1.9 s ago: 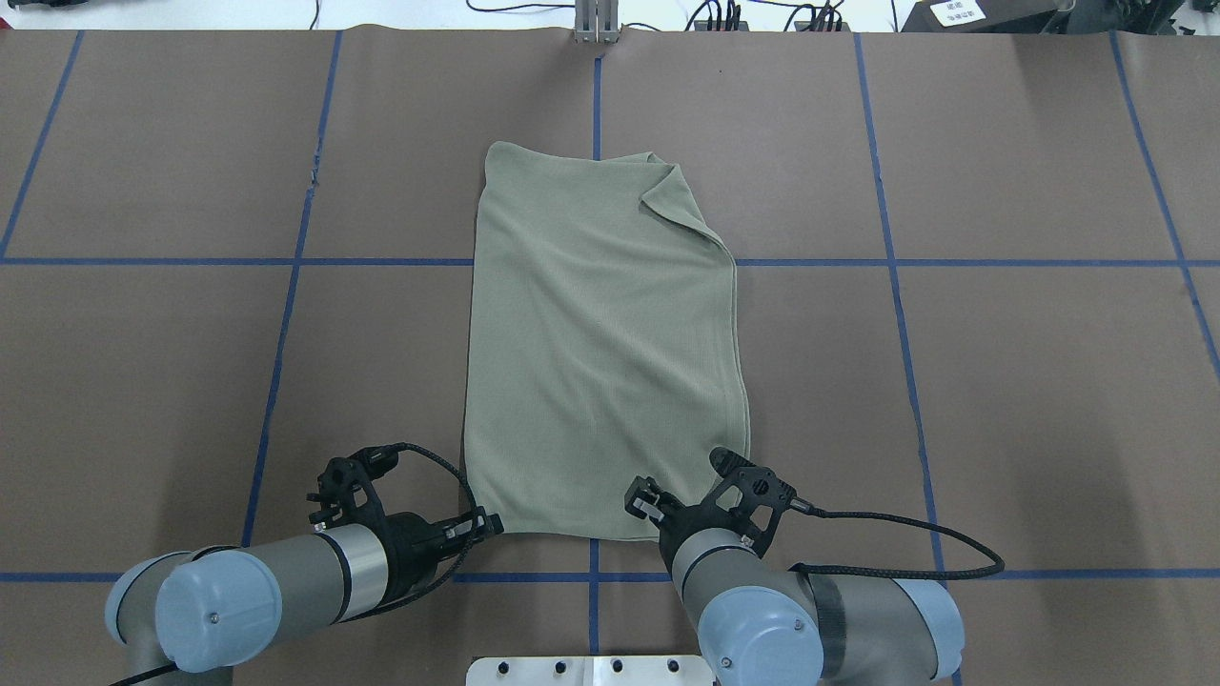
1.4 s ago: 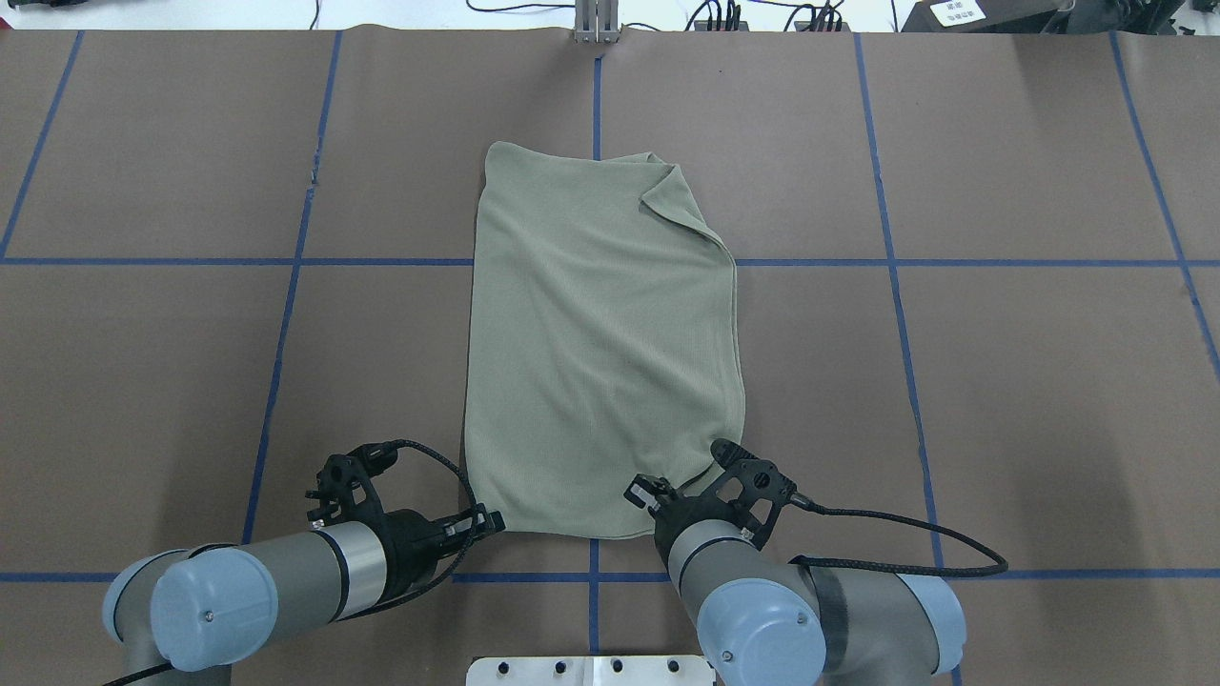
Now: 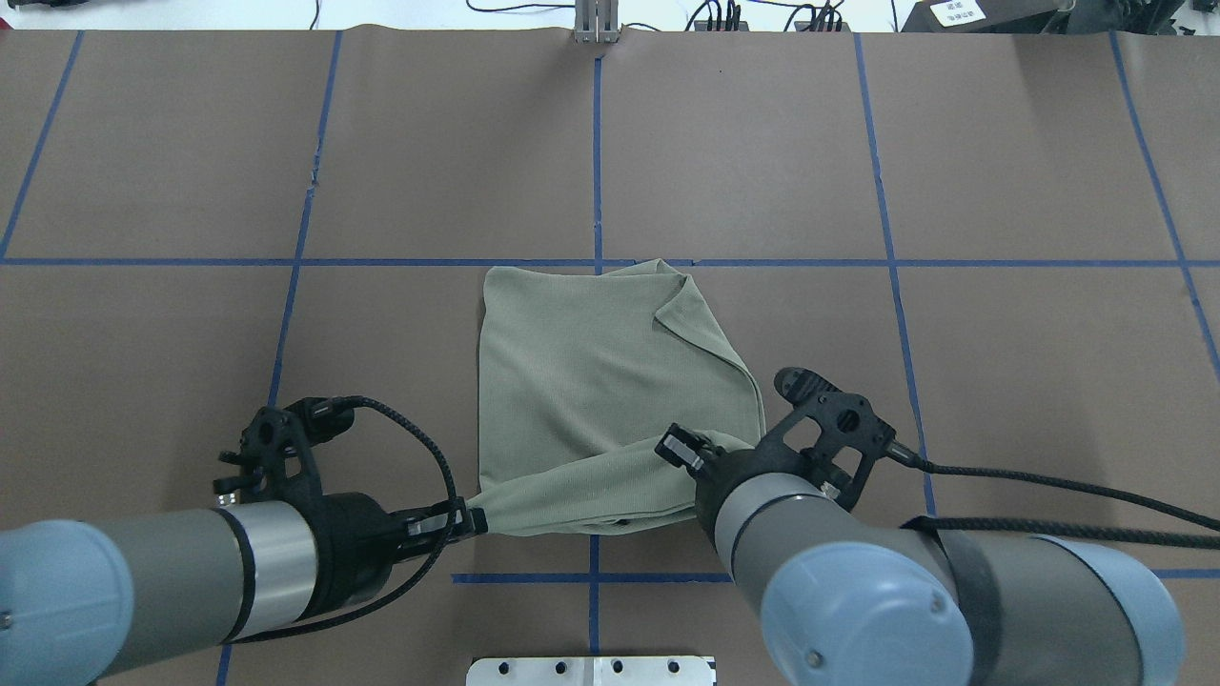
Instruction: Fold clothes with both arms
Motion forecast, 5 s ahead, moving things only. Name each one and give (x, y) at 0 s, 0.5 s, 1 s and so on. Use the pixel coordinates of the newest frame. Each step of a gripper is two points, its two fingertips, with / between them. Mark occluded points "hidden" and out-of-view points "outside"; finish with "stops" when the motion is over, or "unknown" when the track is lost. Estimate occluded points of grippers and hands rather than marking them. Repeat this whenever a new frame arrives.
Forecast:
olive green shirt: (614, 400) (617, 385) (618, 374) (618, 369) (619, 365) stops
robot's left gripper: (480, 515)/(483, 514) (488, 390)/(491, 389) (488, 294)/(491, 293) (497, 277)/(500, 276) (486, 279)/(511, 275) (438, 264)/(507, 263) (431, 265)/(500, 265) stops
robot's right gripper: (700, 447)/(705, 450) (689, 358)/(693, 360) (680, 324)/(684, 326) (664, 298)/(668, 300) (659, 274)/(676, 283) (623, 267)/(685, 297) (608, 316)/(675, 338) (621, 317)/(687, 330) (682, 221)/(746, 231) (684, 186)/(748, 198) (636, 247)/(701, 257)

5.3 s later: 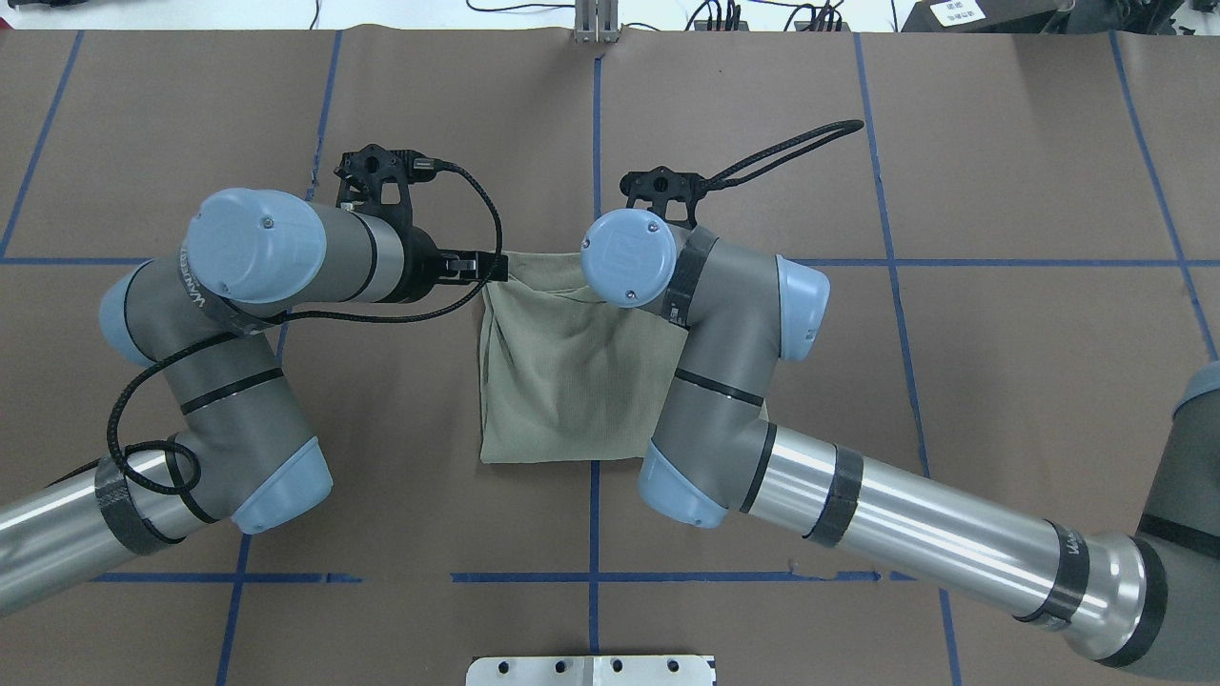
robot's left gripper: (432, 271)/(501, 271) (435, 271)/(503, 272) (436, 272)/(503, 273) (436, 272)/(503, 273) (437, 272)/(505, 272) (432, 277)/(500, 278) (283, 258)/(356, 276) (6, 179)/(80, 222) outside outside outside
robot's right gripper: (642, 276)/(710, 280) (648, 318)/(714, 316) (660, 306)/(713, 296) (689, 279)/(720, 271) (774, 214)/(780, 212) (737, 204)/(798, 189) (852, 154)/(927, 135) (1094, 151)/(1166, 119) outside outside outside

